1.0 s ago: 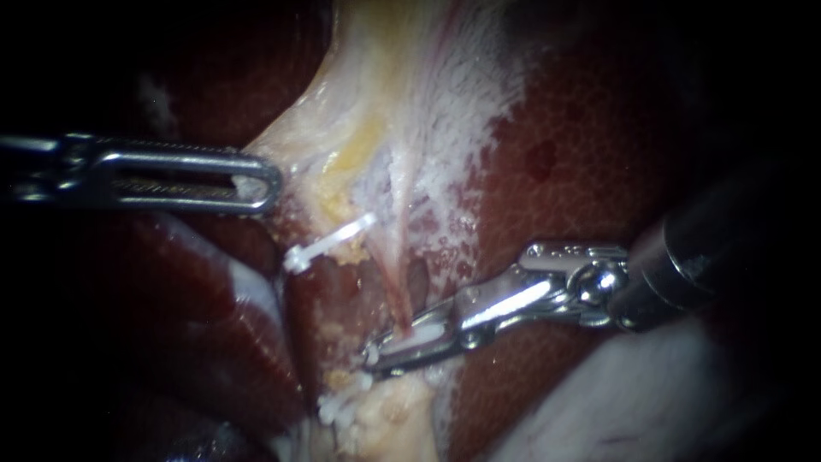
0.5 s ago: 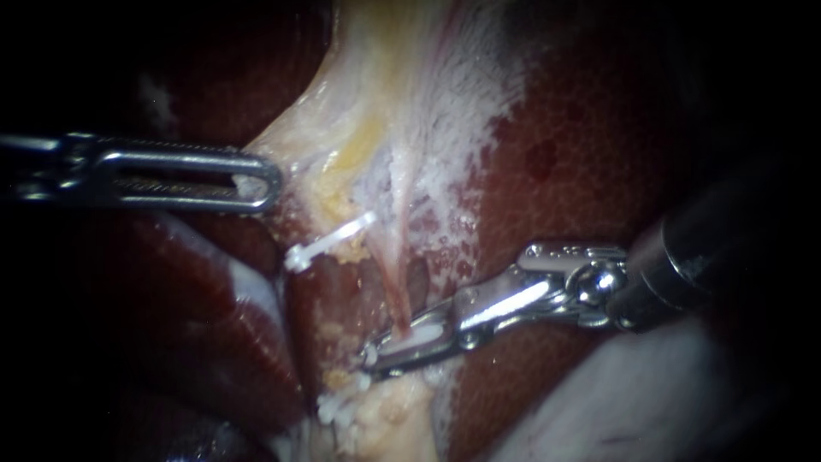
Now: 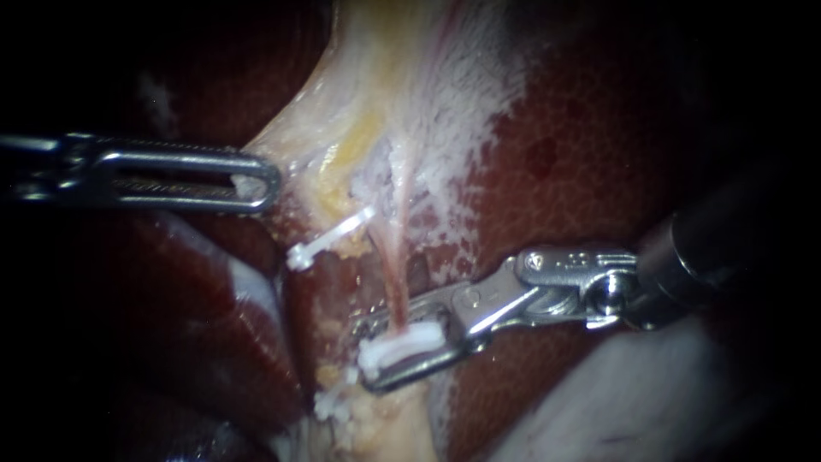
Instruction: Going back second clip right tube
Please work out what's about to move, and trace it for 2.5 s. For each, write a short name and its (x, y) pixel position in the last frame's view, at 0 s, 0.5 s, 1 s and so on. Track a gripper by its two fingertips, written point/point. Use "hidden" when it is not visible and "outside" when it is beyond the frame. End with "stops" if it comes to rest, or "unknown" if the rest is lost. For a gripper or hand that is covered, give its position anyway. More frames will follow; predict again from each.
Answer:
pale gallbladder tissue: (359, 122) (359, 122) (357, 120) (357, 119) (363, 119) (380, 122)
white surgical clip: (330, 237) (330, 236) (325, 232) (325, 230) (333, 231) (359, 236)
left gripper: (278, 177)/(277, 190) (277, 177)/(276, 190) (273, 167)/(272, 180) (272, 164)/(271, 177) (282, 164)/(281, 176) (333, 178)/(331, 189)
right gripper: (355, 325)/(368, 385) (359, 289)/(363, 372) (417, 278)/(426, 364) (480, 246)/(490, 336) (505, 243)/(517, 335) (508, 245)/(520, 338)

